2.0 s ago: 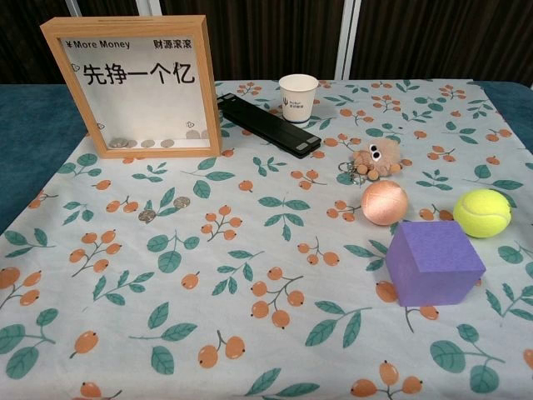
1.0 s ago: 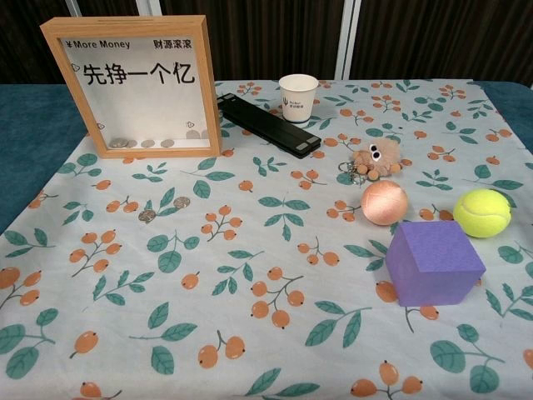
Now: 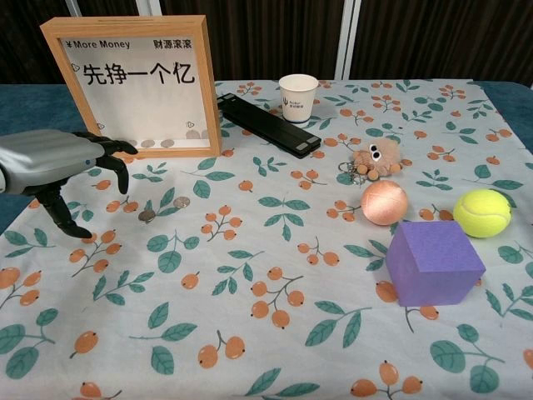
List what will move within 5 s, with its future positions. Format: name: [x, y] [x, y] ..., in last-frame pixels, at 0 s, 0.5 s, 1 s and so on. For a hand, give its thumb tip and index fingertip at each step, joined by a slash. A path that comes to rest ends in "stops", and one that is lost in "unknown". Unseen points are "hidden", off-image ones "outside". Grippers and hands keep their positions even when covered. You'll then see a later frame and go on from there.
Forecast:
silver coin: [147, 216] [147, 216] [147, 216] [147, 216] [147, 216] [145, 217] [139, 222] [139, 208] [137, 154] [129, 1] hidden
left robot hand: [90, 236]/[123, 193] [116, 238]/[141, 208] [130, 223]/[148, 208] [128, 226]/[147, 211] [129, 230]/[150, 213] [132, 231]/[149, 217] [135, 230]/[143, 222] [140, 214]/[144, 208] [139, 161]/[143, 155] [127, 5]/[132, 0] outside

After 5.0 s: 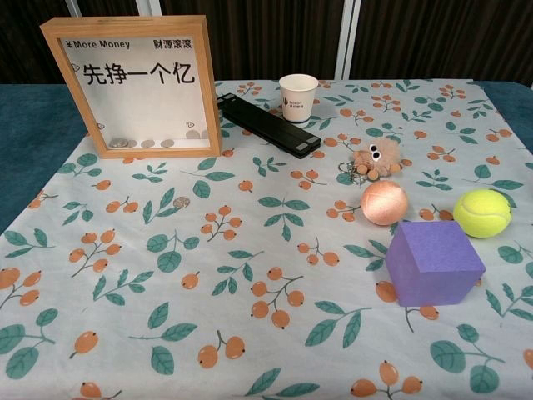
silver coin: hidden hidden hidden [104, 2] [112, 4] [118, 7] [123, 18] [141, 72] [134, 139] [121, 143] [121, 143]
left robot hand: outside outside outside [112, 9]/[106, 2] [120, 12]/[114, 4] [126, 14]/[120, 6] [128, 15]/[123, 7] [130, 16]/[132, 6] [130, 17]/[137, 7] outside outside

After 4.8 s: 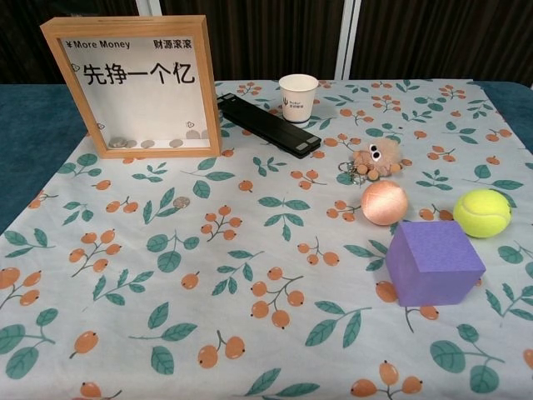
silver coin: [182, 202] [182, 202] [182, 202] [182, 202] [181, 202] [182, 201] [177, 206] [167, 212] [199, 123] [225, 52] hidden
left robot hand: outside [105, 160]/[130, 138] [152, 203]/[173, 186] [158, 212]/[179, 195] [162, 216]/[184, 200] [162, 217]/[183, 200] [167, 216]/[181, 205] [168, 215]/[169, 209] [200, 127]/[201, 120] [225, 57]/[227, 48] outside

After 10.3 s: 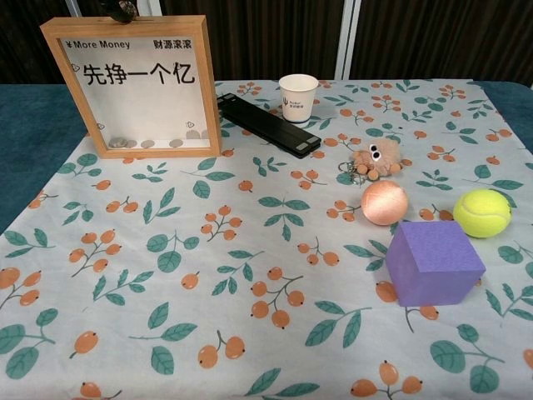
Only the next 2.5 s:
silver coin: [128, 10] [137, 12] [162, 120] [158, 143] stops

